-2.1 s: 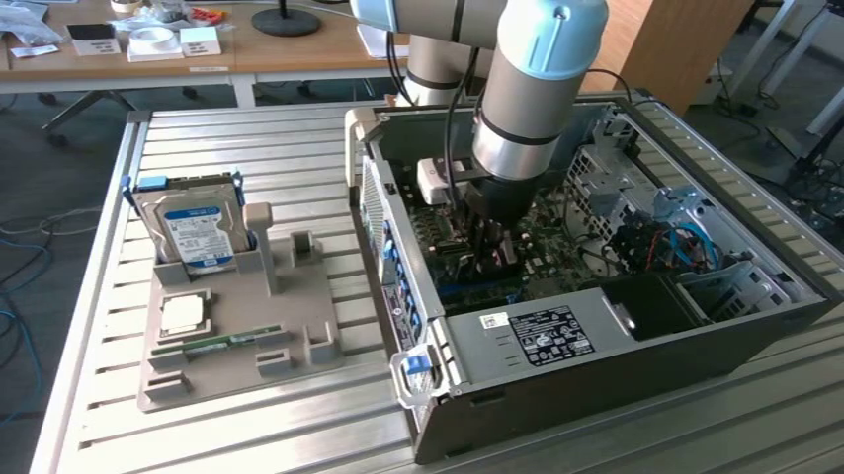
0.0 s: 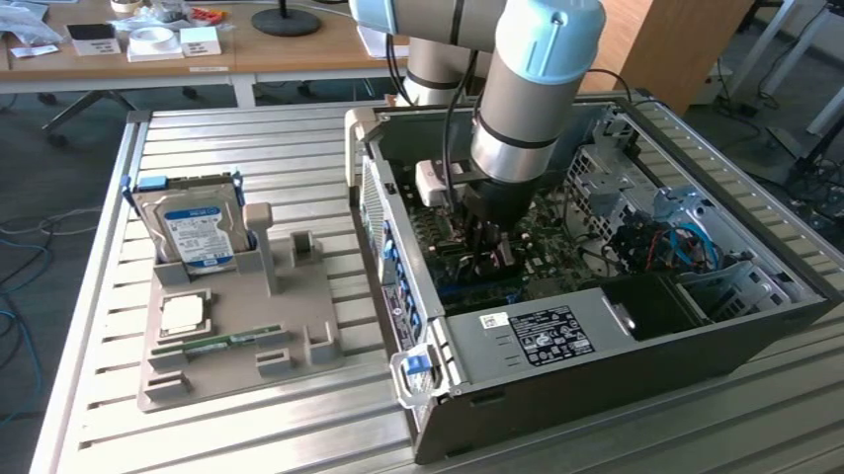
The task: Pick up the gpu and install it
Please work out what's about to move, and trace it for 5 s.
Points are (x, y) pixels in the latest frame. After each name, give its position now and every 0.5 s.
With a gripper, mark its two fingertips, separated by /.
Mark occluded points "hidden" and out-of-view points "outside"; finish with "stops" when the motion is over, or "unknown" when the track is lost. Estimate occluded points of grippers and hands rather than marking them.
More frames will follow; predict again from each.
gripper: (470, 264)/(475, 276) (470, 263)/(476, 278) (471, 258)/(478, 273) (474, 249)/(480, 264) (476, 240)/(483, 255) (480, 228)/(487, 244) (483, 217)/(490, 232) (485, 209)/(493, 225) stops

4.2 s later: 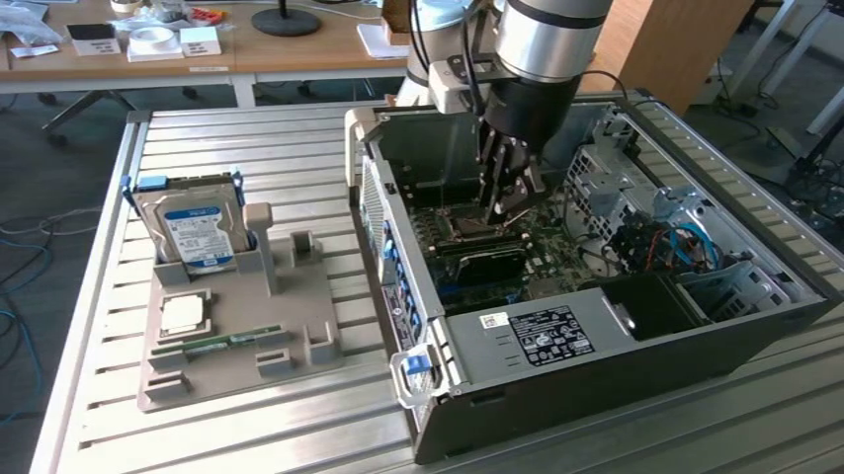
gripper: (486, 207)/(494, 222) (486, 207)/(494, 222) (486, 207)/(493, 222) (488, 212)/(491, 218) (490, 214)/(490, 215) (489, 215)/(490, 215) (489, 217)/(489, 217) (488, 221)/(489, 221) (488, 221)/(488, 222) stops

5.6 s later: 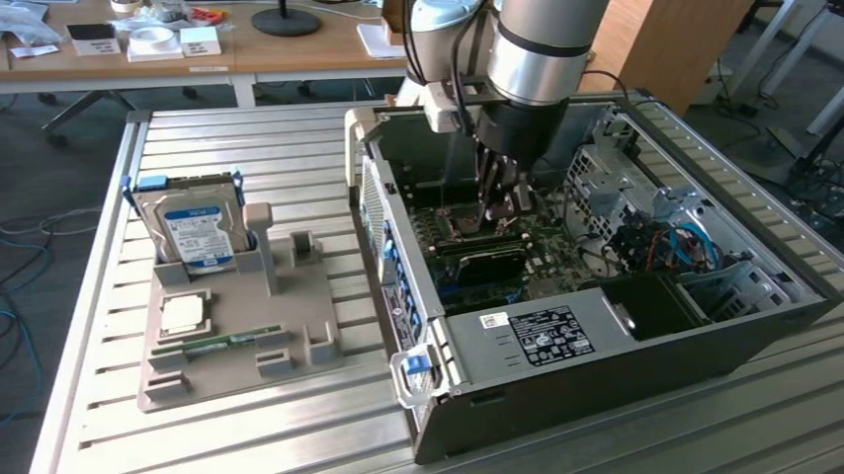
gripper: (485, 227)/(485, 227) (484, 228)/(484, 228) (485, 229)/(485, 230) (484, 231)/(484, 231) (482, 233)/(482, 233) (482, 236)/(482, 236) (482, 238)/(482, 238) stops

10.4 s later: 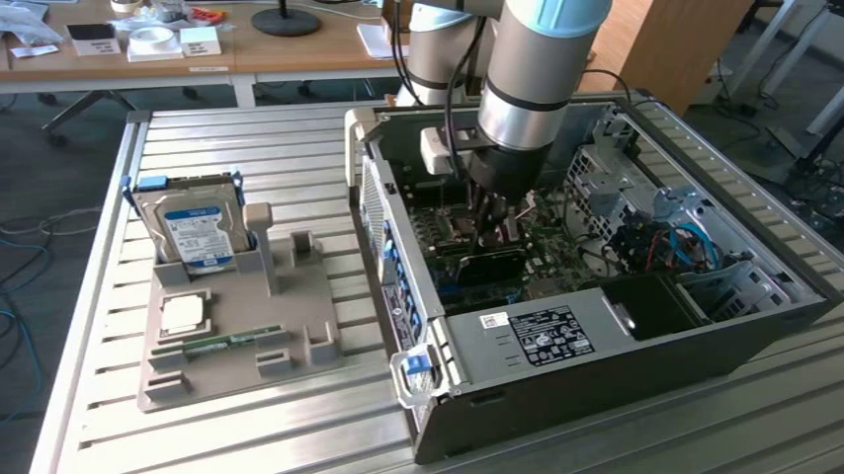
gripper: (479, 250)/(479, 251) (478, 251)/(478, 251) (478, 251)/(478, 251) (476, 252)/(476, 252) (475, 252)/(475, 253) (475, 252)/(475, 253) (475, 252)/(475, 253) (475, 250)/(475, 251) (478, 241)/(478, 242) (481, 231)/(481, 231) (485, 220)/(485, 221)

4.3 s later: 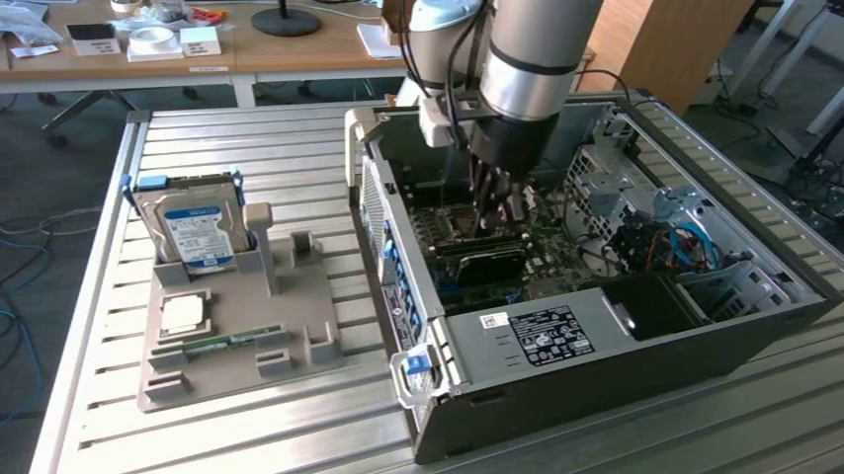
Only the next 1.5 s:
gripper: (480, 235)/(480, 235) (483, 224)/(483, 225) (486, 215)/(486, 216) (489, 208)/(489, 208)

